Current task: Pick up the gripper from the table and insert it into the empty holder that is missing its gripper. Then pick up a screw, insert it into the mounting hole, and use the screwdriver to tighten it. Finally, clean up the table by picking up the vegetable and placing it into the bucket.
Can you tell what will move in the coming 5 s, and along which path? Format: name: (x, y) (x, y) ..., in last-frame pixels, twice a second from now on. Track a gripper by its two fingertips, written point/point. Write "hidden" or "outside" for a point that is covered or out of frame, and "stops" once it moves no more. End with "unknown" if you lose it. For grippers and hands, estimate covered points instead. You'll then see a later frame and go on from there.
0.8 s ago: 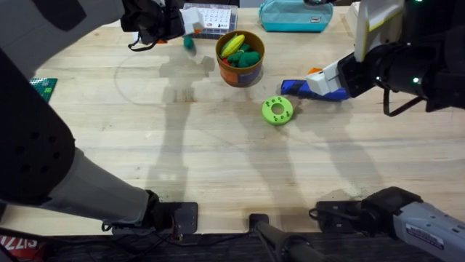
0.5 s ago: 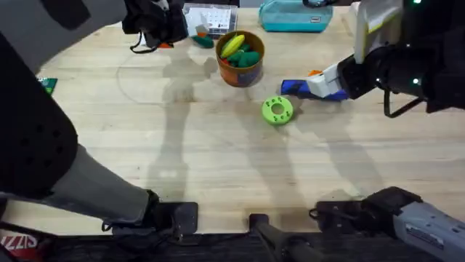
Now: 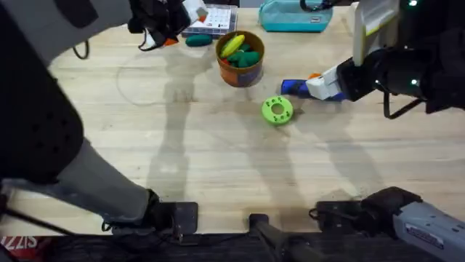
left gripper: (203, 20)/(178, 42) (209, 31)/(185, 53) (208, 33)/(188, 51) (207, 36)/(191, 49) (206, 39)/(195, 47) (201, 35)/(191, 43) (202, 30)/(185, 47) (209, 32)/(185, 54) (211, 38)/(190, 54) (208, 39)/(194, 51) (206, 40)/(198, 47)

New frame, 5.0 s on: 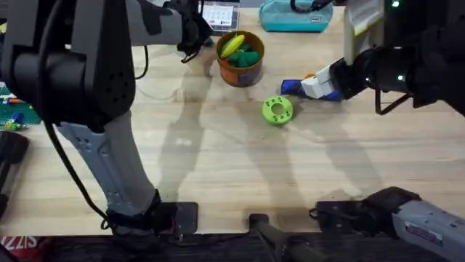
dark green toy cucumber: (203, 42) (199, 46) (210, 41) (233, 31) (238, 38) (240, 44) stops
left gripper: (206, 40)/(198, 47) (204, 42)/(194, 49) (214, 35)/(204, 41) (239, 25)/(226, 31) (250, 34)/(227, 40) (246, 44)/(224, 47) (223, 60)/(212, 58) (214, 74)/(203, 71) (214, 74)/(203, 71) (209, 72)/(186, 69) (196, 71)/(162, 68)
right gripper: (304, 79)/(309, 74) (304, 79)/(309, 74) (304, 79)/(309, 74) (304, 78)/(310, 74) (307, 78)/(312, 74) (321, 76)/(327, 72) (341, 75)/(347, 71) (343, 78)/(348, 74) (343, 78)/(348, 75) (344, 76)/(354, 76) (345, 78)/(371, 78)

